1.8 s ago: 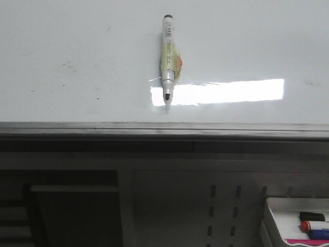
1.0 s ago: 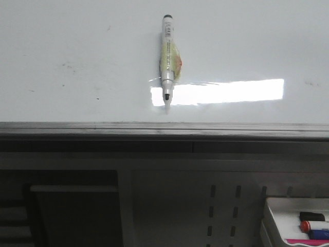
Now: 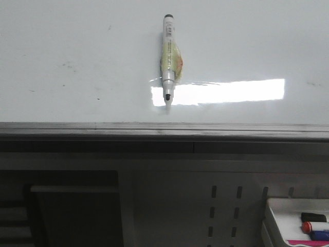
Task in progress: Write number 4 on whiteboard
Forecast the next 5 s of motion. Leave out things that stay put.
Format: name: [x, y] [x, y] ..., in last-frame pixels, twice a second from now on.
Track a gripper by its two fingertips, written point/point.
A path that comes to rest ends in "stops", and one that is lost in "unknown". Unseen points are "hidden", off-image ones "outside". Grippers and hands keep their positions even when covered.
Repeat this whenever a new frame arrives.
white marker with taped red magnet: [169, 58] [169, 58] [169, 58] [169, 58] [164, 59] [151, 63] [142, 64] [147, 53] [144, 57] [148, 68] [175, 46]
left gripper: outside [2, 69]/[0, 80] [142, 71]/[106, 78] [166, 74]/[135, 81] [167, 81]/[144, 82] [135, 95]/[124, 82] [109, 106]/[108, 80] [111, 102]/[112, 67] [104, 110]/[107, 71] [113, 111]/[122, 72] outside
right gripper: outside outside outside outside outside outside [263, 57]/[284, 29] [165, 22]/[187, 9] [136, 41]/[157, 28] [135, 60]/[154, 46] [168, 38]/[183, 28]

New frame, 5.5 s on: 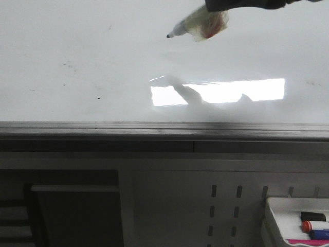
white marker with taped red magnet: [208, 15] [191, 30] [173, 45] [176, 49] [204, 32] [227, 8] [216, 14] [211, 41] [208, 88] [179, 11] [152, 16]
right gripper: [209, 6]/[218, 1] [189, 22]/[201, 16] [169, 37]/[183, 32] [171, 41]/[186, 36] [192, 32]/[207, 28] outside [210, 8]/[221, 4] [210, 30]/[222, 25] [204, 79]/[217, 71] outside [144, 3]/[159, 0]

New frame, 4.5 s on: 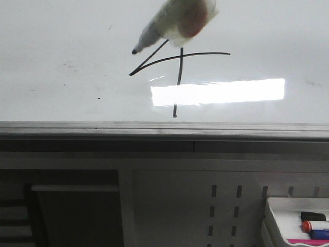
white marker with taped red magnet: [179, 11] [152, 16] [141, 18] [139, 20] [127, 31] [109, 43] [94, 44] [105, 40] [107, 41] [110, 47] [108, 54]
left gripper: outside [123, 57]/[111, 21] [131, 62]/[113, 21] [134, 71]/[114, 21] [129, 77]/[106, 37] [119, 78]/[94, 61] [103, 67]/[81, 66] [116, 59]/[94, 61] [119, 59]/[94, 61] [129, 58]/[96, 62] [128, 40]/[84, 48]

